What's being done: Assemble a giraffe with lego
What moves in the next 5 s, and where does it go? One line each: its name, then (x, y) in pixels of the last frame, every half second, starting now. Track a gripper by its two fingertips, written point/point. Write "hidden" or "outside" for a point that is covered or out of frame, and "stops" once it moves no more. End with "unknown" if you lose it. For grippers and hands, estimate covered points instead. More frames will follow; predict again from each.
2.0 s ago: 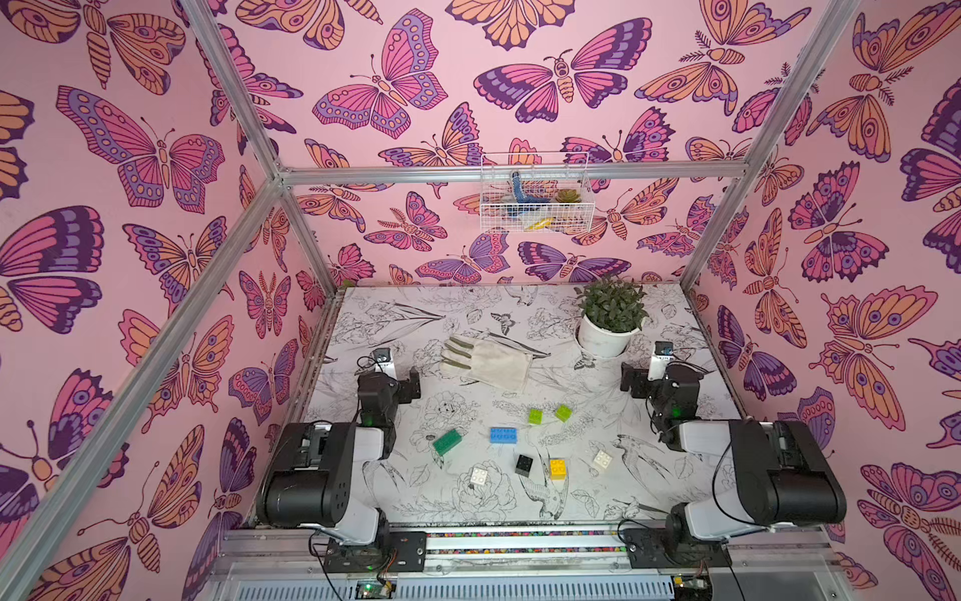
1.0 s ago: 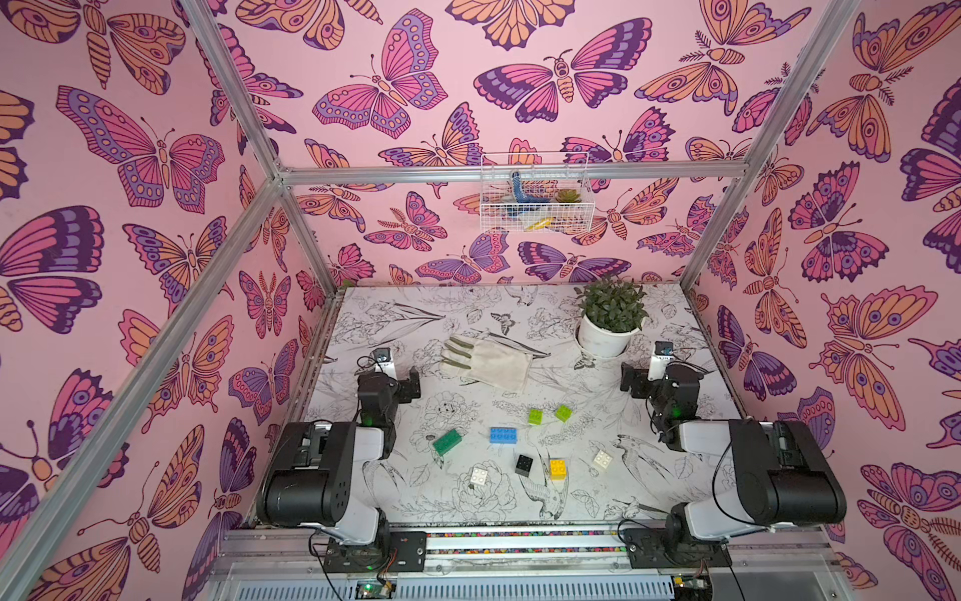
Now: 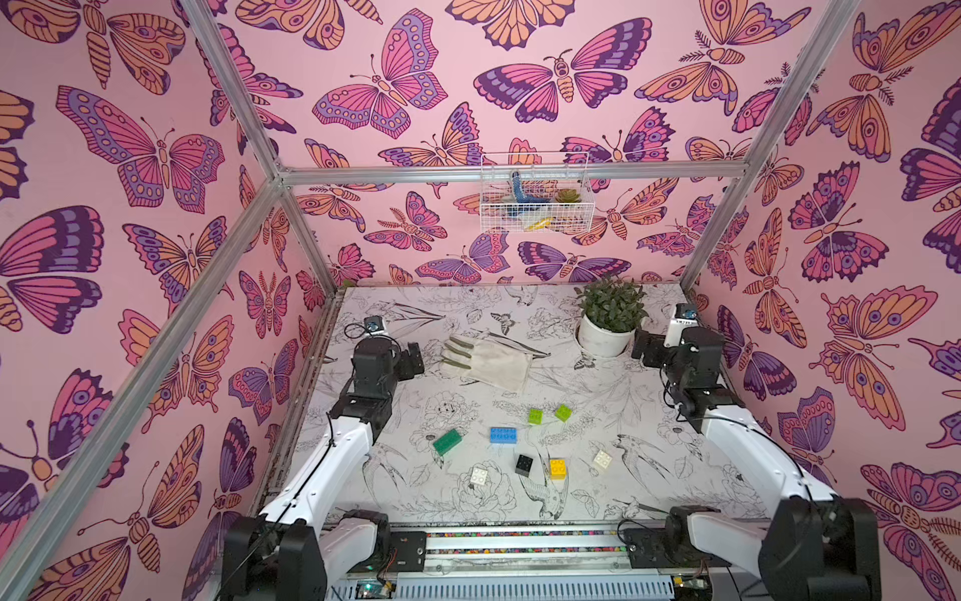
blue lego brick: (503, 436) (503, 436) (503, 436) (503, 436) (503, 436) (503, 436) hidden hidden (505, 434) (514, 423) (531, 433)
robot's left gripper: (376, 352)/(415, 345) (415, 391)/(455, 384) (439, 435)/(481, 428) (442, 446)/(482, 438) (437, 443)/(473, 431) (424, 460)/(457, 440) (419, 463)/(451, 440) (417, 467)/(448, 444) (417, 470)/(449, 447) (418, 467)/(451, 445) (432, 457)/(467, 441)
robot's right gripper: (640, 330)/(681, 335) (603, 394)/(646, 396) (604, 439)/(649, 440) (587, 453)/(628, 451) (534, 427)/(571, 417) (508, 438)/(533, 415) (494, 450)/(513, 424) (492, 445)/(506, 423) (505, 446)/(511, 435) (508, 439)/(515, 428) (541, 443)/(547, 430)

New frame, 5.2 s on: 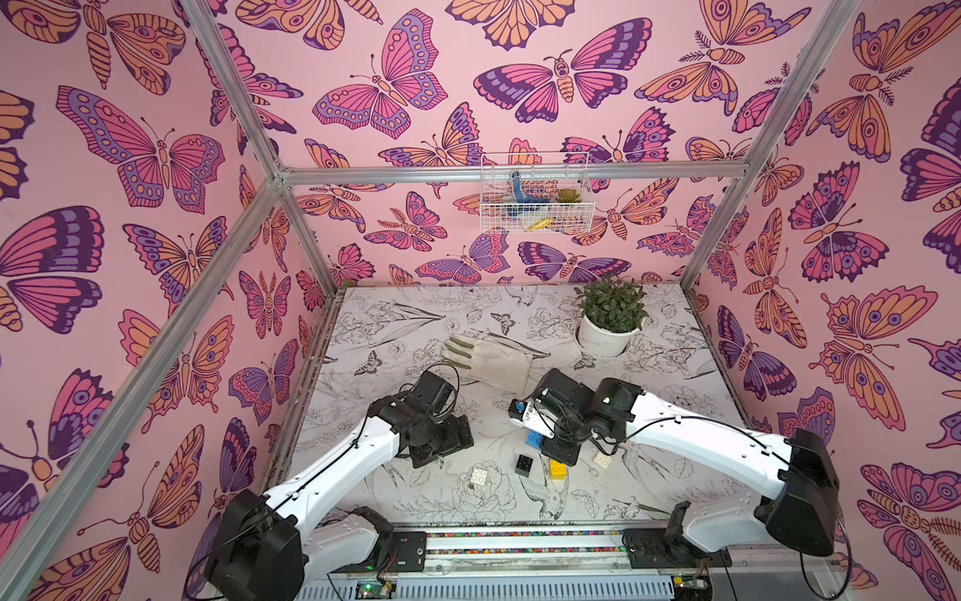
blue lego brick: (539, 442) (534, 453) (530, 461) (530, 463) (532, 464) (533, 464) (535, 465) (538, 465) stops
robot's right gripper: (543, 453)/(548, 439) (539, 468)/(543, 455) (535, 471)/(538, 457) (533, 473)/(537, 459) (537, 474)/(540, 461) (539, 474)/(542, 460) (541, 471)/(543, 457) (541, 471)/(544, 457) (549, 473)/(552, 458) stops

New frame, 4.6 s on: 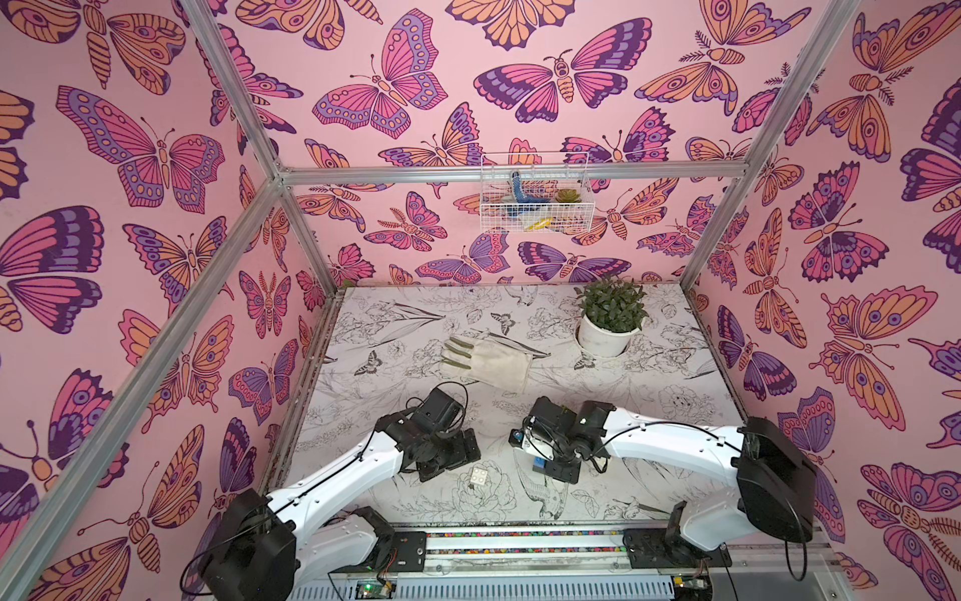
robot's left gripper: (444, 468)/(479, 454) (446, 470)/(480, 455) (445, 472)/(480, 457) (446, 472)/(480, 457) (447, 469)/(482, 455) (450, 464)/(485, 450) (452, 460)/(486, 447) (452, 459)/(486, 446) (450, 461)/(485, 447) (451, 461)/(485, 446) (455, 449)/(489, 436)

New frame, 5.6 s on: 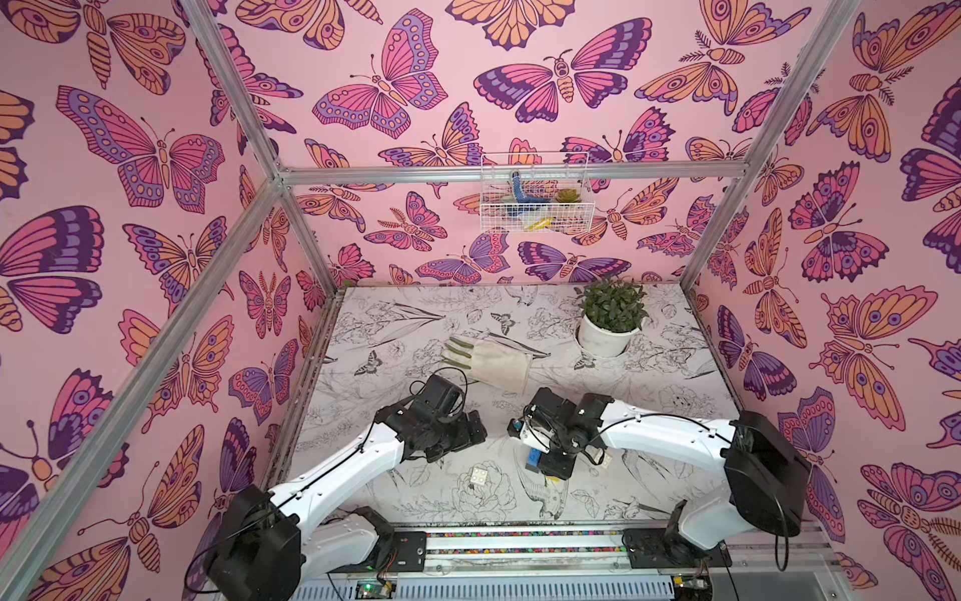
robot's right gripper: (543, 473)/(550, 453) (540, 458)/(554, 436) (537, 459)/(554, 441) (543, 463)/(559, 446) (542, 442)/(562, 427) (589, 449)/(618, 449) (595, 451)/(623, 458) (593, 459)/(619, 468) (598, 460)/(611, 465) (560, 427)/(573, 423) (537, 454)/(547, 443)

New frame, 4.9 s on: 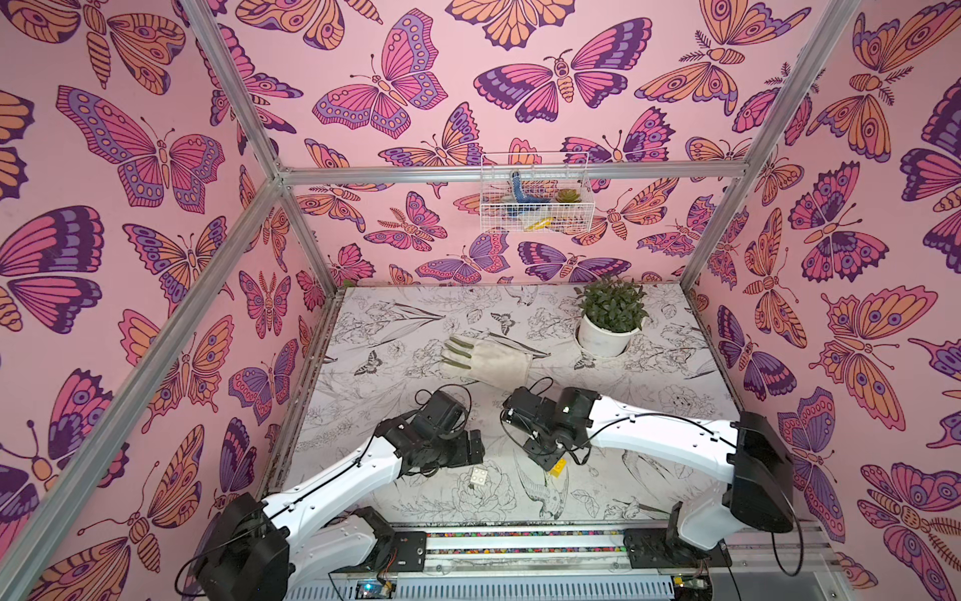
robot's left gripper: (446, 458)/(483, 452) (448, 458)/(485, 453) (470, 451)/(504, 465) (474, 453)/(507, 471) (477, 454)/(509, 475) (479, 451)/(511, 473) (479, 450)/(511, 472) (476, 447)/(509, 469) stops

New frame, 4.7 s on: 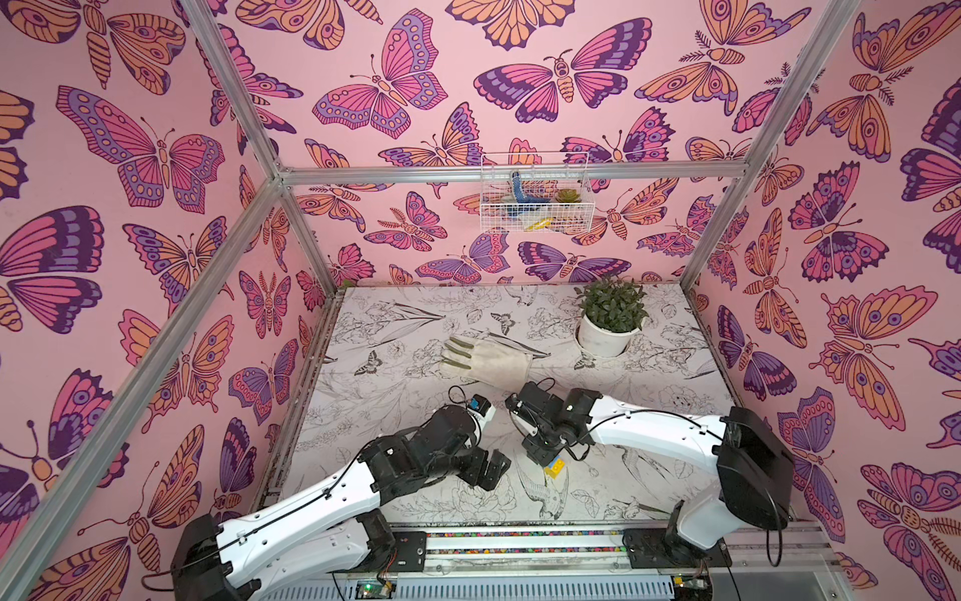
robot's left gripper: (475, 444)/(509, 464) (474, 443)/(509, 461) (473, 441)/(508, 458) (471, 441)/(507, 458) (468, 443)/(503, 459) (470, 444)/(505, 464) (470, 442)/(505, 462) (467, 442)/(502, 460) (442, 445)/(480, 448) (435, 461)/(475, 462) (451, 466)/(487, 472)
robot's right gripper: (533, 453)/(542, 444) (535, 465)/(545, 453) (536, 473)/(554, 453) (535, 450)/(561, 430) (529, 450)/(546, 436) (532, 448)/(541, 441) (530, 450)/(537, 441) (527, 452)/(535, 441) (525, 461)/(530, 449) (535, 451)/(559, 424) (556, 462)/(586, 450)

